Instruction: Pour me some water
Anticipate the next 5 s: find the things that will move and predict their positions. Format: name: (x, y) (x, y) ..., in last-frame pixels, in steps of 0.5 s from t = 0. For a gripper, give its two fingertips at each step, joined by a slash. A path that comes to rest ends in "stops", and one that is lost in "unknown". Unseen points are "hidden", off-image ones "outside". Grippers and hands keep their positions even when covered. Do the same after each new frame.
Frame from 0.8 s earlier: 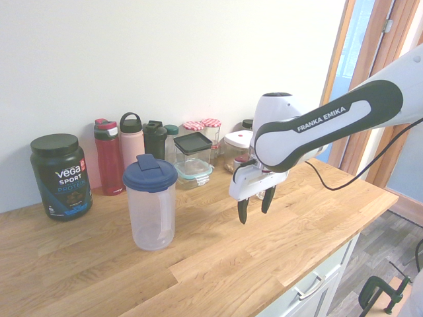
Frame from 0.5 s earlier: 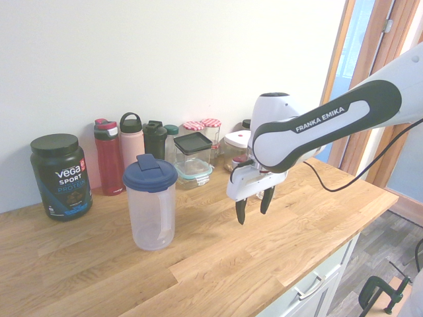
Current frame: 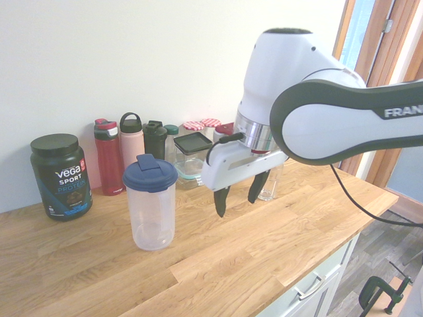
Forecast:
clear pitcher with blue lid: (151, 203) (151, 203) (151, 203) (151, 203) (151, 203) (178, 194) (215, 181) (256, 169) (316, 173) (333, 170) (327, 158)
white gripper with black fingers: (221, 217)/(252, 203) (181, 219)/(213, 206) (145, 219)/(179, 207) (150, 214)/(174, 206) (156, 214)/(170, 209) (189, 202)/(199, 198) (232, 185)/(239, 181) (278, 169)/(282, 166) (341, 170)/(341, 168) (357, 164)/(354, 161) (347, 147)/(345, 144)

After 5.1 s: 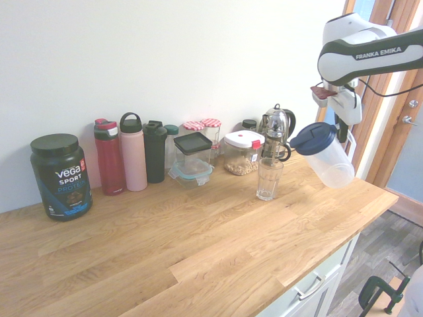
clear pitcher with blue lid: (324, 155) (320, 151) (317, 146) (317, 145) (322, 153) (328, 160) (335, 167) (297, 174) (233, 185) (186, 196) (170, 202)
white gripper with black fingers: (342, 143)/(340, 140) (335, 138)/(332, 136) (329, 133)/(327, 131) (331, 132)/(331, 130) (339, 144)/(341, 142) (345, 156)/(348, 154) (350, 168)/(355, 166) (315, 180)/(321, 177) (249, 194)/(258, 190) (197, 205)/(209, 200) (178, 211)/(192, 204)

